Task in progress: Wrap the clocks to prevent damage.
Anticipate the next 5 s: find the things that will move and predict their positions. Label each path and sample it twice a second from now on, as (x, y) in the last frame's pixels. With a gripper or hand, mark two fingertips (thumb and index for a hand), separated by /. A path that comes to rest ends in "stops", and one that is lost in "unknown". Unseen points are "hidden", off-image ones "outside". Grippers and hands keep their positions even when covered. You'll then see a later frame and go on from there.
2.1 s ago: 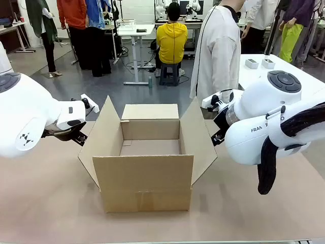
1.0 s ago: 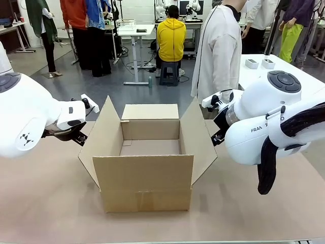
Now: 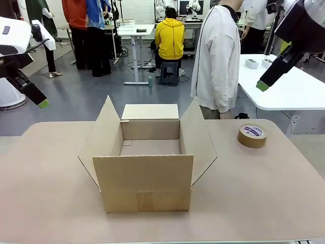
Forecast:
small white clock: (252, 64) (252, 64) hidden (252, 63) (250, 63) (266, 75) (273, 80) (274, 80) hidden hidden hidden
small white clock: (268, 64) (268, 64) hidden (268, 64) (269, 64) (286, 80) (286, 80) (286, 80) hidden hidden hidden
clear bubble wrap: (281, 83) (281, 83) (281, 83) (281, 83) (281, 83) (281, 83) (281, 83) (281, 82) (279, 80) (275, 80) (274, 80)
hand on the left: (232, 121)/(229, 127) (232, 105)/(229, 110) outside outside (272, 62)/(277, 65) outside outside (319, 85)/(323, 89) (296, 87)/(302, 90) (271, 90)/(275, 95) (275, 83)/(277, 87)
hand on the right: outside outside outside (247, 64)/(253, 60) (247, 62)/(253, 59) outside outside outside (263, 69)/(268, 66) (249, 73)/(251, 70) (254, 74)/(256, 67)
robot's left gripper: (45, 105)/(27, 88) (52, 113)/(34, 96) (47, 104)/(43, 89) (26, 94)/(32, 85) (9, 88)/(17, 80) (10, 85)/(14, 79) (7, 85)/(10, 78) (9, 82)/(10, 81) (10, 81)/(10, 81) (40, 86)/(40, 86) (74, 99)/(73, 99)
robot's right gripper: (279, 70)/(259, 89) (268, 81)/(250, 99) (262, 74)/(255, 84) (279, 67)/(283, 71) (291, 69)/(296, 77) (289, 75)/(292, 81) (287, 77)/(289, 82) (288, 81)/(288, 81) (286, 82)/(286, 82) (243, 89)/(243, 89) (202, 99)/(202, 99)

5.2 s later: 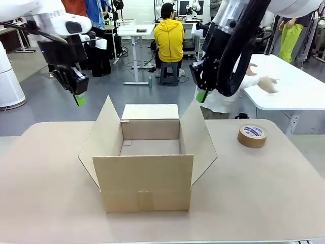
clear bubble wrap: (274, 79) (276, 79) (276, 80) (271, 81) (264, 82) hidden hidden hidden hidden hidden hidden
hand on the left: (276, 80)/(277, 83) (285, 79)/(289, 81) (279, 74)/(286, 77) (276, 79)/(282, 82) (265, 80)/(270, 82) outside outside outside outside outside outside
hand on the right: (256, 74)/(257, 66) (265, 73)/(270, 68) (269, 73)/(275, 70) (270, 74)/(275, 71) outside outside outside outside outside outside outside
robot's left gripper: (82, 104)/(82, 104) (88, 105)/(88, 105) (97, 108)/(97, 108) (112, 117)/(112, 117) (107, 128)/(107, 128) (97, 136)/(97, 136) (98, 147)/(98, 147) stops
robot's right gripper: (200, 102)/(200, 101) (200, 106)/(200, 106) (195, 115)/(195, 115) (189, 127)/(189, 127) (202, 139)/(202, 139) (214, 147)/(214, 147) (212, 156)/(212, 156) stops

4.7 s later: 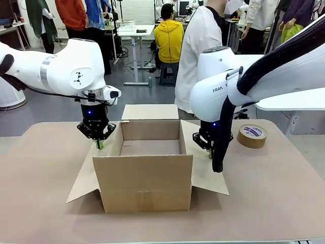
clear bubble wrap: hidden hidden hidden hidden (156, 85) (152, 100) (149, 139) (150, 149) stops
hand on the left: outside outside (197, 79)/(199, 85) (179, 77)/(179, 84) (158, 75)/(153, 83) (145, 86)/(135, 94) (144, 124)/(128, 133) (143, 145)/(129, 154) outside outside outside
hand on the right: outside outside outside outside (166, 76)/(174, 84) (157, 88)/(172, 96) (154, 126)/(174, 136) (153, 145)/(172, 153) outside outside outside
robot's left gripper: (100, 147)/(100, 147) (100, 147)/(100, 147) (100, 147)/(100, 147) (100, 147)/(100, 147) (100, 147)/(100, 147) (100, 147)/(100, 147) (100, 147)/(100, 147) (100, 148)/(100, 148) (100, 148)/(100, 148) (98, 138)/(98, 138) (58, 117)/(58, 117)
robot's right gripper: (212, 156)/(212, 156) (212, 156)/(212, 156) (212, 156)/(212, 156) (212, 156)/(212, 156) (212, 156)/(212, 156) (212, 156)/(212, 156) (212, 156)/(212, 156) (212, 156)/(212, 156) (212, 156)/(212, 156) (217, 149)/(217, 149) (271, 120)/(271, 120)

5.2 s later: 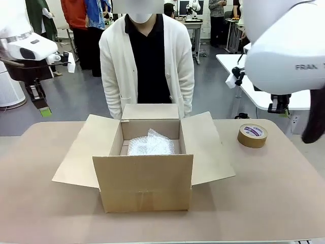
hand on the left: outside outside (134, 91)/(130, 95) (135, 111)/(125, 118) (140, 140)/(122, 152) (143, 142)/(127, 155) (143, 144)/(127, 156) (142, 146)/(127, 156) (141, 148)/(127, 157) (140, 149)/(127, 158) (138, 151)/(127, 158)
hand on the right: outside outside (164, 104)/(167, 109) (152, 118)/(159, 125) (151, 120)/(160, 130) (151, 120)/(160, 130) outside outside outside outside outside
robot's left gripper: (47, 115)/(47, 115) (38, 123)/(38, 123) (35, 125)/(35, 124) (22, 128)/(22, 128) stops
robot's right gripper: (284, 115)/(283, 115) (284, 130)/(284, 130) (282, 134)/(282, 135) (283, 134)/(283, 134) (283, 133)/(283, 133) (283, 133)/(283, 133) (283, 133)/(283, 133) (283, 133)/(283, 133) (283, 133)/(283, 133) (274, 135)/(274, 135) (258, 138)/(258, 138)

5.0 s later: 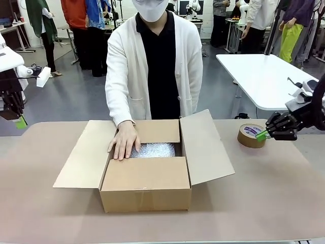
brown cardboard box: (147, 162) (147, 162) (147, 162) (147, 162) (146, 162) (143, 163) (139, 165) stops
hand on the left: (138, 151)/(127, 158) (138, 152)/(127, 158) (138, 152)/(127, 159) (138, 152)/(127, 159) (138, 152)/(127, 159) (138, 152)/(127, 159) (138, 152)/(127, 159) (139, 145)/(128, 152) (137, 123)/(130, 129) outside outside
robot's right gripper: (258, 138)/(258, 138) (259, 137)/(259, 137) (249, 141)/(249, 141) (227, 149)/(227, 149) (210, 150)/(210, 150) (194, 141)/(194, 141) (173, 144)/(173, 144) stops

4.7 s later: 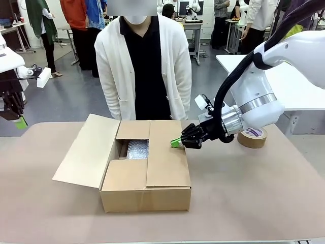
brown cardboard box: (139, 165) (139, 165) (139, 165) (139, 165) (139, 165) (139, 165) (140, 163) (143, 164) (146, 165) stops
robot's left gripper: (23, 128)/(23, 127) (23, 128)/(23, 128) (37, 132)/(37, 132) (39, 141)/(39, 141) (43, 145)/(43, 145) (71, 153)/(71, 153) (87, 151)/(87, 150) (102, 143)/(102, 143) (111, 144)/(111, 144) (117, 151)/(117, 151) (119, 152)/(119, 152)

